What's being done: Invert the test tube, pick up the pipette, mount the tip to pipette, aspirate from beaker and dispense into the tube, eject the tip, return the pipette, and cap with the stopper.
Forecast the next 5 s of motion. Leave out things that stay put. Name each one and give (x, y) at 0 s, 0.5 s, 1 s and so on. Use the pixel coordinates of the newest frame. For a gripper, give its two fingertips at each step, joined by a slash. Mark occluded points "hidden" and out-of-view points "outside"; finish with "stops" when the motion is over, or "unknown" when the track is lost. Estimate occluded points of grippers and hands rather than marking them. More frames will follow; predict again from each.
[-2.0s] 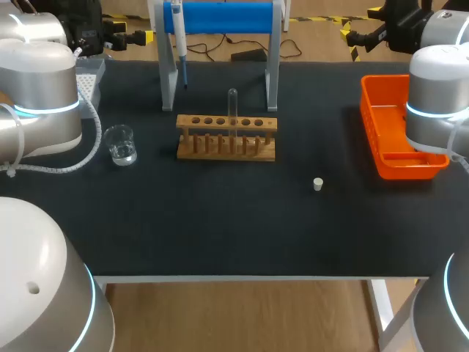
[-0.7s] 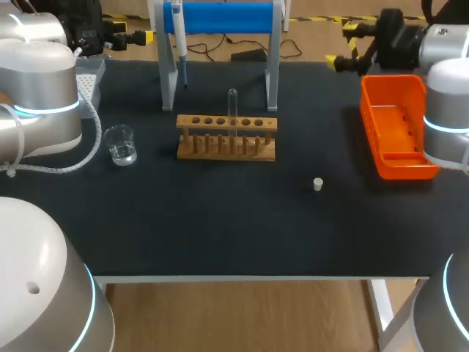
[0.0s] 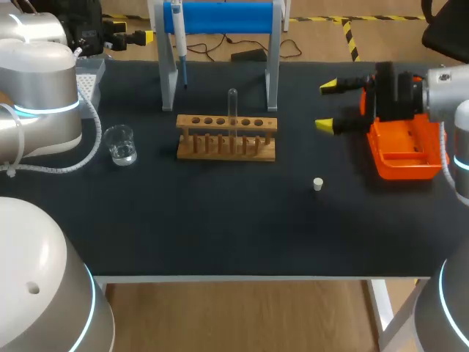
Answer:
robot's left gripper: (127, 26)/(150, 33) (128, 26)/(152, 34) (170, 55)/(189, 74) (183, 79)/(197, 103) stops
robot's right gripper: (315, 122)/(318, 92) (305, 130)/(309, 100) (305, 130)/(310, 100) (305, 130)/(310, 100) (305, 130)/(310, 100) (302, 130)/(307, 100) (277, 125)/(278, 94) (260, 117)/(259, 89) (247, 116)/(244, 90) (238, 116)/(236, 92) (229, 115)/(227, 91)

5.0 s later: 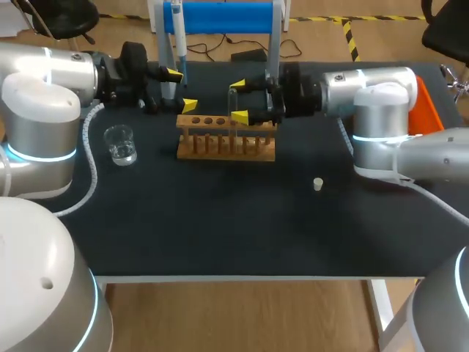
clear glass test tube: (233, 120) (233, 120) (233, 120) (232, 120) (233, 115) (233, 110) (234, 106) (238, 101) (243, 95) stops
robot's right gripper: (229, 115)/(227, 91) (226, 112)/(225, 95) (223, 110)/(222, 99) (222, 107)/(222, 102) (224, 101)/(223, 95) (223, 95)/(222, 90) (221, 89)/(221, 84) (222, 81)/(222, 75) (232, 77)/(232, 72) (234, 78)/(234, 72) (231, 69)/(232, 67)

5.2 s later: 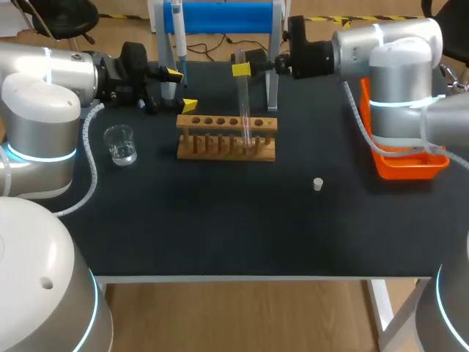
clear glass test tube: (244, 98) (252, 102) (259, 106) (263, 109) stops
robot's left gripper: (183, 78)/(196, 101) (183, 78)/(196, 101) (183, 78)/(196, 101) (183, 78)/(196, 101) (183, 78)/(196, 101) (185, 77)/(197, 101) (189, 75)/(198, 112) (201, 71)/(208, 114) (215, 84)/(216, 123) (223, 90)/(218, 122) (254, 110)/(247, 138)
robot's right gripper: (230, 70)/(230, 70) (230, 69)/(231, 74) (246, 80)/(247, 88) (247, 85)/(247, 92) stops

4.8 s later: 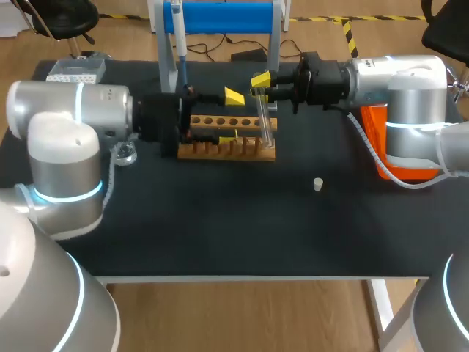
robot's left gripper: (243, 103)/(236, 134) (268, 113)/(260, 141) (276, 116)/(272, 144) (274, 111)/(269, 143) (275, 110)/(270, 138) (277, 112)/(272, 136) (276, 123)/(274, 130) stops
robot's right gripper: (248, 84)/(248, 91) (249, 84)/(248, 91) (249, 84)/(248, 91) (249, 84)/(248, 91) (249, 84)/(248, 91) (249, 84)/(248, 91) (248, 84)/(248, 91) (249, 80)/(248, 95) (250, 71)/(248, 101) (271, 73)/(267, 86) (272, 87)/(270, 80)

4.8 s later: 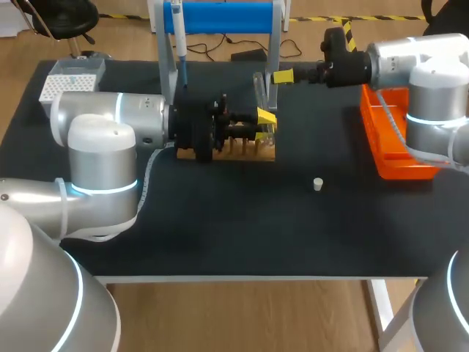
clear glass test tube: (263, 109) (263, 109) (263, 109) (263, 109) (263, 109) (263, 109) (260, 108) (254, 102) (247, 90) (240, 78) (238, 71)
robot's left gripper: (276, 123)/(275, 130) (276, 123)/(275, 130) (276, 123)/(275, 130) (276, 123)/(275, 130) (276, 123)/(275, 130) (276, 123)/(275, 130) (276, 123)/(275, 130) (259, 98)/(259, 107) (250, 74)/(251, 84) (251, 73)/(251, 82) (237, 42)/(239, 51)
robot's right gripper: (271, 78)/(267, 79) (279, 96)/(279, 79) (277, 123)/(283, 95) (269, 135)/(282, 109) (264, 139)/(275, 114) (261, 141)/(272, 116) stops

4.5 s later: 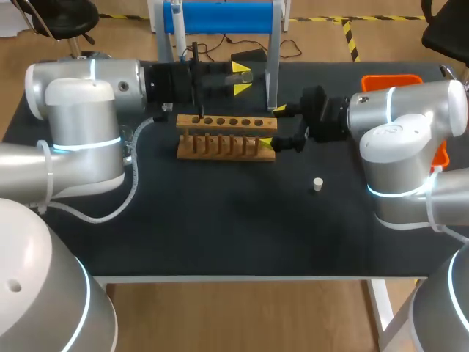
clear glass test tube: (240, 78) (238, 71) (235, 64) (233, 58) (233, 60) (237, 73) (241, 83) (239, 88) (237, 88) (236, 90) (235, 95)
robot's left gripper: (251, 73)/(251, 82) (237, 42)/(239, 51) (241, 36)/(244, 42) (241, 34)/(244, 41) (240, 37)/(242, 43) (243, 50)/(244, 56) (248, 63)/(249, 68) (247, 67)/(248, 72) (244, 65)/(245, 71) (243, 67)/(244, 73) (242, 75)/(243, 81)

